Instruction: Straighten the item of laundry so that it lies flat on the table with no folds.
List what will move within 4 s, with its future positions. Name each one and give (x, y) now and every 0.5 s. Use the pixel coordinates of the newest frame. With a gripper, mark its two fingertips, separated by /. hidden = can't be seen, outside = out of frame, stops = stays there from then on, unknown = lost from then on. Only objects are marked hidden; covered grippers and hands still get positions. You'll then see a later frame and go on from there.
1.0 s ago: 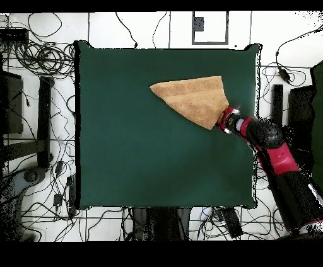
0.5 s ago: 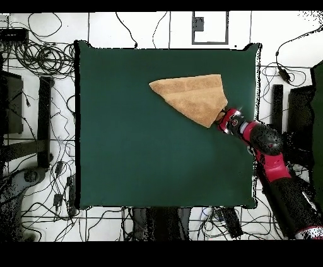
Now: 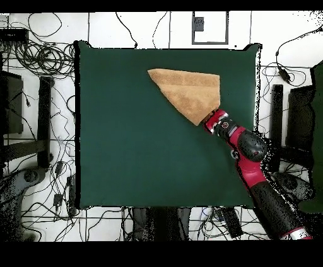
tan towel: (189, 93) (180, 98) (178, 102) stops
gripper: (203, 106)/(197, 114) (183, 114)/(177, 122) (167, 129)/(161, 138) (152, 144)/(146, 154) (140, 160)/(137, 170) (145, 182)/(147, 190) (148, 182)/(152, 190) (191, 179)/(196, 188) (202, 166)/(209, 175)

